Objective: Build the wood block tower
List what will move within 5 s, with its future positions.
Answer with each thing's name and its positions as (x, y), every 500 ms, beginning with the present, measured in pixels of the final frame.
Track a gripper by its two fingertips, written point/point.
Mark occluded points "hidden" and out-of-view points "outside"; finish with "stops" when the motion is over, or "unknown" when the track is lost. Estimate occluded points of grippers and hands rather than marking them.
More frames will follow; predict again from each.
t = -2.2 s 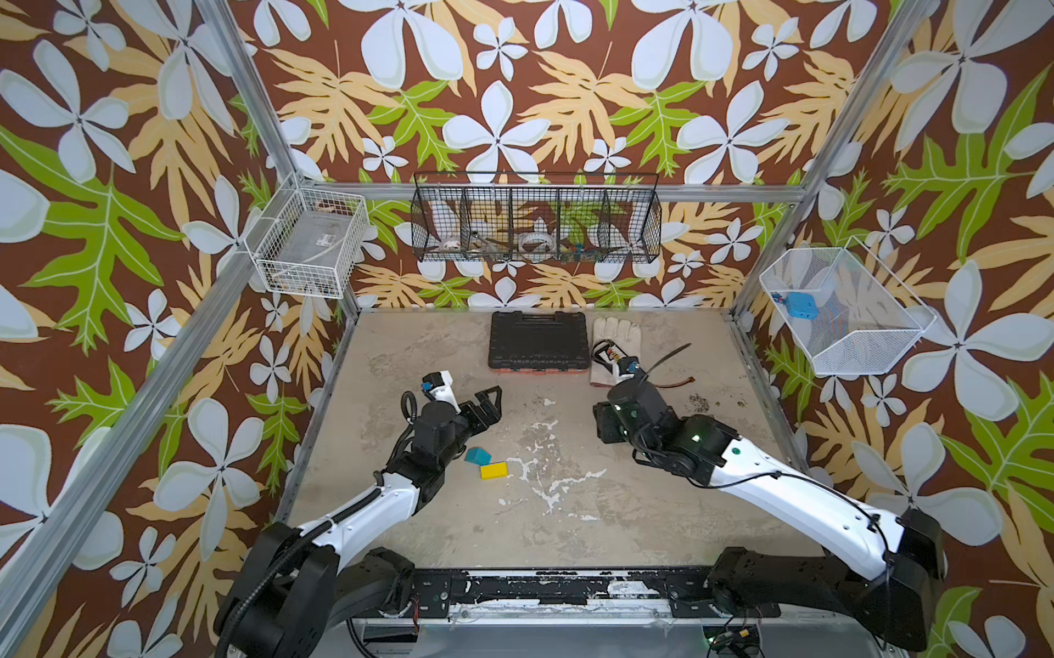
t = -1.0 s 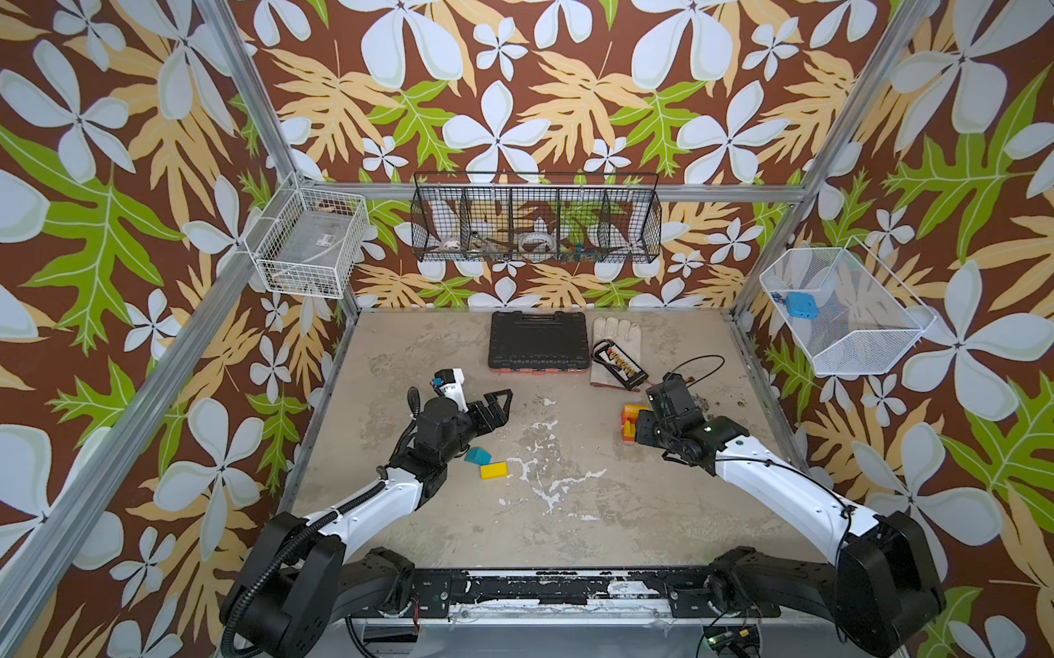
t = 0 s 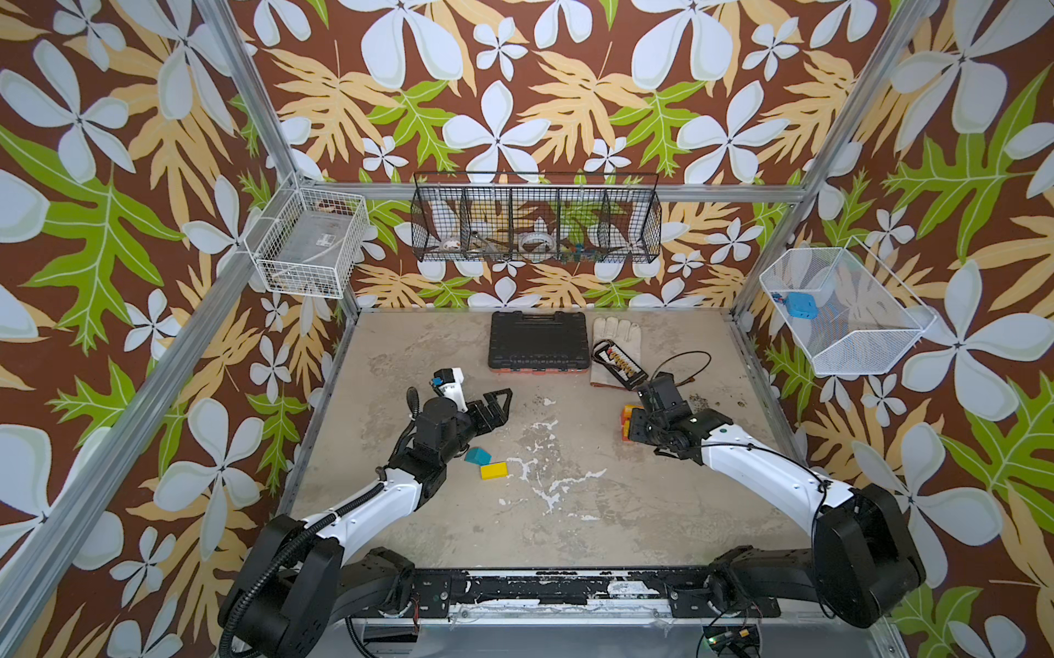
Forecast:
robot's left gripper: (482, 402)/(510, 392) (483, 402)/(510, 392) (483, 402)/(510, 392) (483, 402)/(510, 392) (482, 403)/(510, 392) (482, 402)/(510, 392) (482, 402)/(510, 392) (482, 402)/(510, 392) (460, 404)/(489, 390) (415, 422)/(441, 397) (409, 426)/(433, 398)
robot's right gripper: (632, 424)/(655, 429) (629, 422)/(652, 426) (625, 422)/(652, 426) (624, 421)/(655, 426) (621, 423)/(653, 427) (625, 423)/(648, 426) (626, 421)/(651, 424) (624, 421)/(653, 425) (590, 411)/(628, 408) (518, 448)/(551, 431) (503, 461)/(534, 444)

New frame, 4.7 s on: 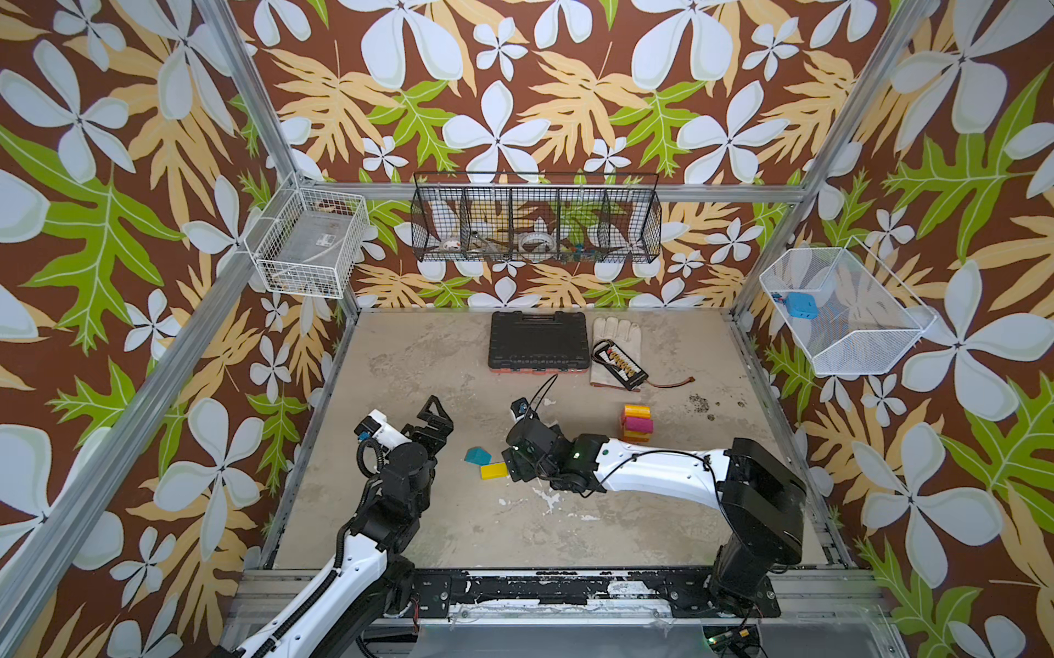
robot's left gripper: (411, 425)/(435, 398) (409, 428)/(433, 399) (409, 427)/(433, 399) (409, 428)/(433, 399) (409, 428)/(433, 399) (409, 428)/(433, 399) (409, 427)/(433, 399) (409, 427)/(433, 399) (410, 427)/(434, 399) (430, 416)/(458, 394) (463, 405)/(492, 391)
robot's right gripper: (508, 456)/(540, 438) (497, 461)/(529, 443) (483, 472)/(516, 454) (491, 469)/(520, 453) (526, 468)/(556, 455) (526, 465)/(561, 454) (513, 458)/(540, 451) (525, 458)/(544, 455) (528, 451)/(539, 449) (539, 441)/(549, 440) (618, 413)/(628, 414)

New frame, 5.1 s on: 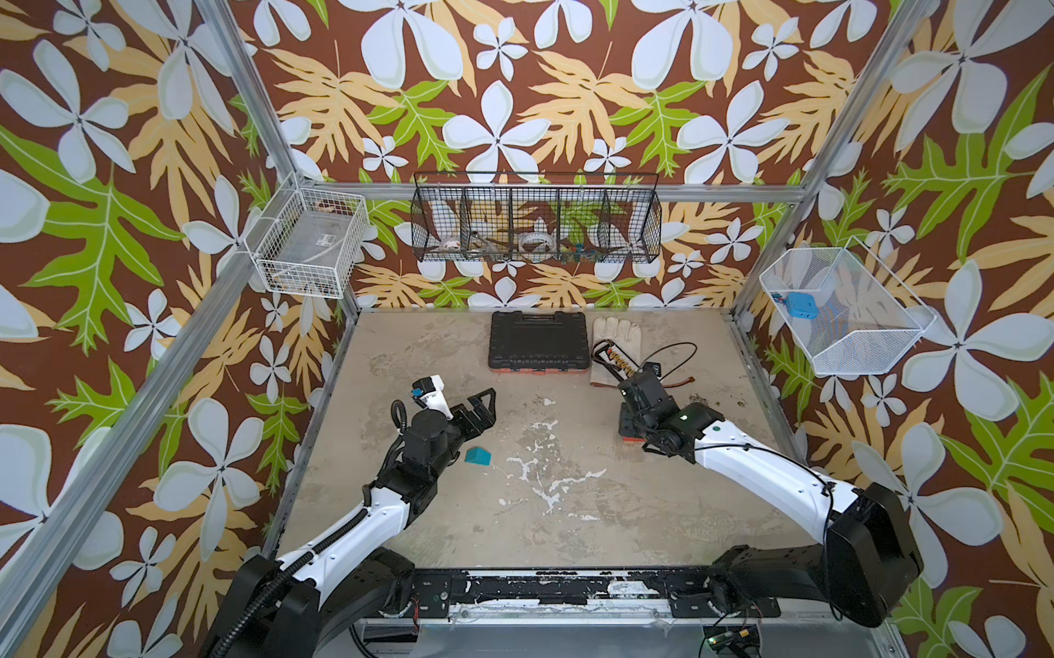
robot's left gripper: (464, 405)/(493, 391) (466, 405)/(494, 391) (466, 405)/(495, 392) (467, 405)/(496, 392) (462, 405)/(492, 390) (407, 432)/(431, 401) (395, 443)/(415, 408) (395, 443)/(415, 408) (397, 442)/(417, 407) (398, 441)/(418, 406) (418, 427)/(442, 400)
robot's right gripper: (629, 415)/(640, 417) (637, 417)/(647, 418) (634, 415)/(645, 416) (635, 415)/(646, 415) (631, 410)/(655, 412) (572, 417)/(611, 412) (496, 442)/(527, 422) (469, 454)/(492, 434) (467, 462)/(480, 449) (477, 461)/(483, 455) (517, 433)/(526, 429)

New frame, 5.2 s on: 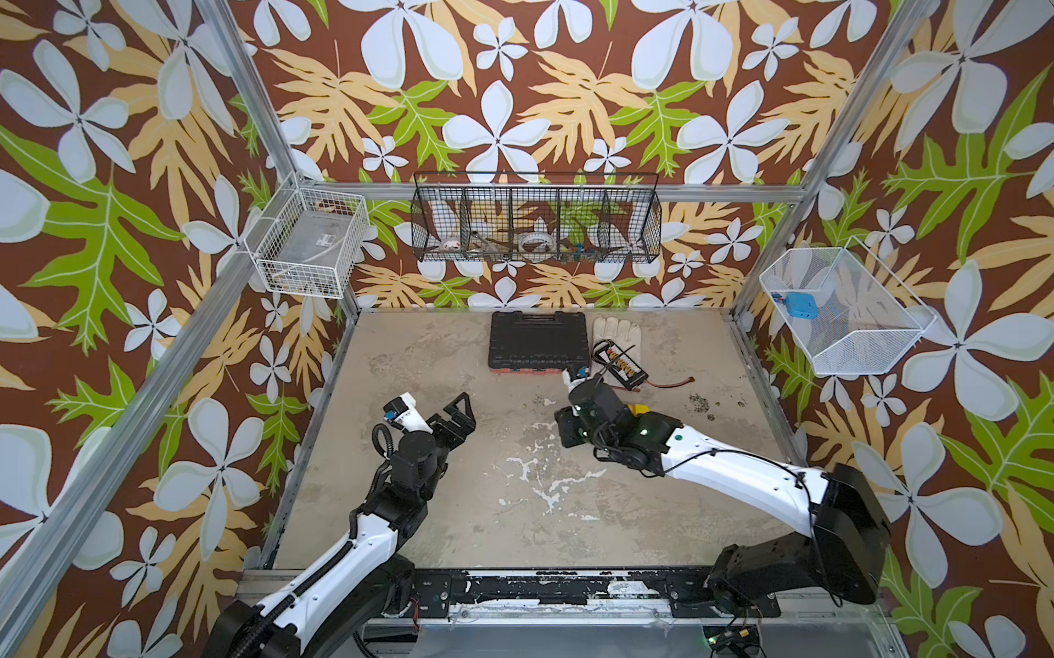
robot's left gripper: (440, 415)/(467, 395) (483, 405)/(511, 394) stops
robot's right gripper: (557, 416)/(567, 414) (626, 409)/(636, 410) (642, 404)/(652, 407) (645, 402)/(655, 406) (637, 408)/(647, 411) (631, 407)/(641, 408) (635, 405)/(645, 406) (636, 407)/(646, 408) (632, 406)/(652, 408) (630, 413)/(655, 415) (629, 417)/(649, 418)

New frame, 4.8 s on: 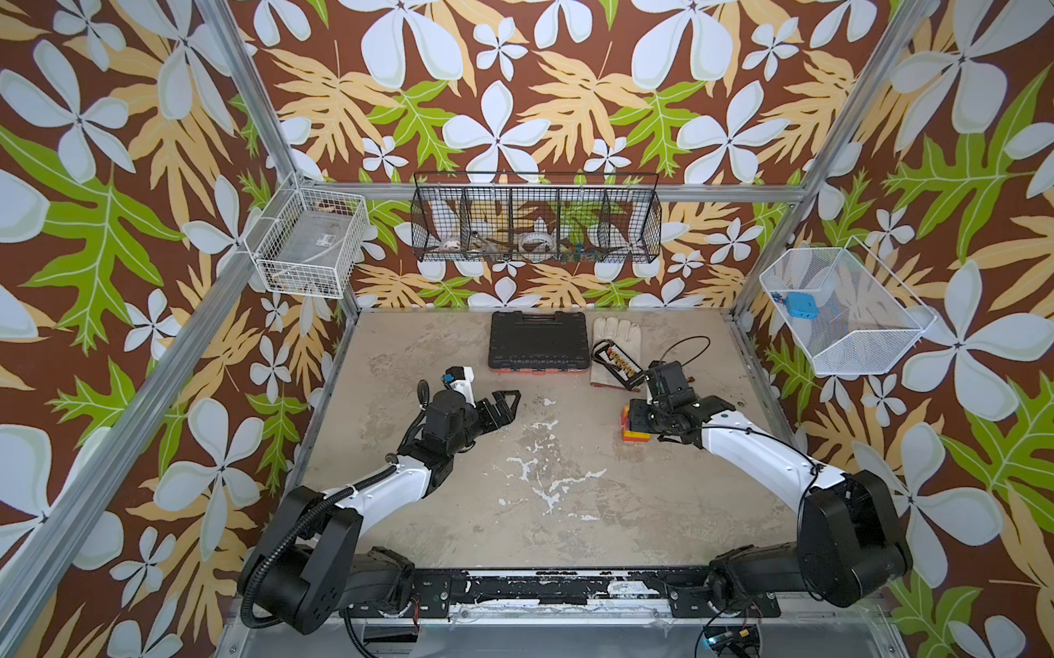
robot's left gripper: (491, 405)/(519, 394) (491, 405)/(519, 393) (491, 405)/(519, 394) (491, 405)/(519, 394) (490, 405)/(518, 393) (433, 405)/(467, 387) (365, 435)/(405, 408) (362, 420)/(401, 397) (382, 408)/(423, 396) stops
robot's right gripper: (629, 416)/(652, 417) (630, 417)/(645, 418) (629, 416)/(646, 417) (633, 415)/(645, 416) (631, 409)/(652, 412) (656, 368)/(700, 381) (702, 406)/(745, 424) (707, 401)/(749, 421) (697, 395)/(740, 411) (685, 398)/(728, 408) (683, 403)/(726, 411)

